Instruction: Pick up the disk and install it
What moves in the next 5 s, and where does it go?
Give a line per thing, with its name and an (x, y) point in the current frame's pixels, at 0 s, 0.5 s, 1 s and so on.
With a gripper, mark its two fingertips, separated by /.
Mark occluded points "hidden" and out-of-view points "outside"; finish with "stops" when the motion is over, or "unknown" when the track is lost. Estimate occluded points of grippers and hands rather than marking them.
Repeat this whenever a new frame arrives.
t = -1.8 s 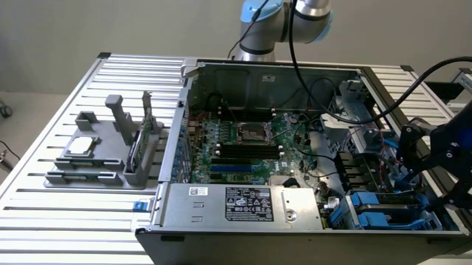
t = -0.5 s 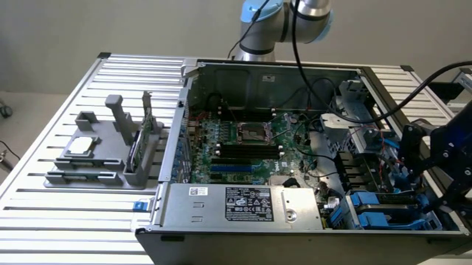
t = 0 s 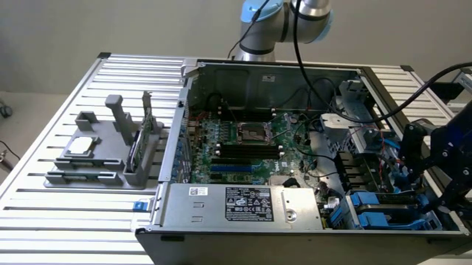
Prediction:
gripper: (420, 210)/(401, 188) (417, 208)/(399, 186) (414, 205)/(396, 183) (414, 202)/(397, 181) (415, 201)/(399, 180) (412, 201)/(397, 180) (408, 198)/(397, 183) (409, 198)/(398, 182) (411, 197)/(400, 181) stops

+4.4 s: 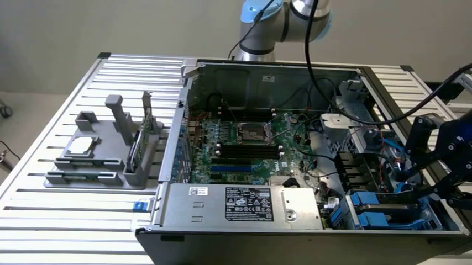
gripper: (413, 197)/(401, 181) (415, 196)/(403, 180) (416, 196)/(404, 180) (417, 196)/(405, 180) (416, 197)/(404, 180) (415, 198)/(403, 182) (412, 194)/(406, 186) (410, 192)/(407, 188) (410, 192)/(407, 188) stops

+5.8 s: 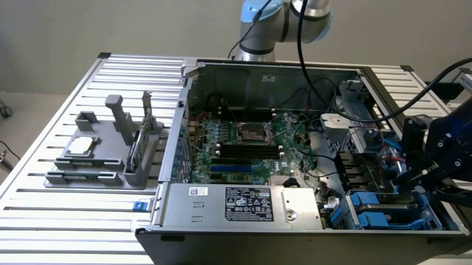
gripper: (399, 191)/(396, 187) (397, 191)/(394, 187) (399, 195)/(396, 191) (402, 203)/(400, 199) (404, 209)/(401, 205) (405, 208)/(401, 204) (405, 201)/(402, 197) (401, 196)/(398, 192) (398, 191)/(395, 187) (395, 192)/(393, 188) (394, 192)/(392, 188)

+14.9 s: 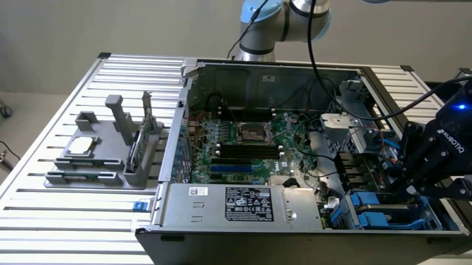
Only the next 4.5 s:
gripper: (394, 198)/(392, 194) (394, 198)/(392, 194) (395, 200)/(391, 192) (400, 196)/(395, 188) (408, 190)/(403, 181) (413, 185)/(408, 176) (409, 184)/(404, 175) (405, 180)/(399, 172) (394, 179)/(389, 170) (385, 178)/(381, 169)

